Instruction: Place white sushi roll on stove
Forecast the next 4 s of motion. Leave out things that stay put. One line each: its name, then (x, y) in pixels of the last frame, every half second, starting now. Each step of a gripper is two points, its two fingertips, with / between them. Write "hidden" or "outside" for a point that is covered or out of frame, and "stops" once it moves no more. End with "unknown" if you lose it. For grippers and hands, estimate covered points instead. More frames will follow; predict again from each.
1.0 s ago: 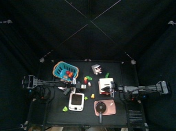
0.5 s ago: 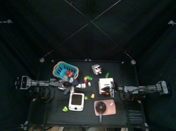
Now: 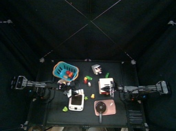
robot's left gripper: (78, 91)/(78, 96) (76, 90)/(77, 95) (75, 88)/(76, 93) (74, 91)/(77, 95) (73, 98)/(78, 101) (73, 101)/(78, 103) (74, 100)/(79, 102) stops

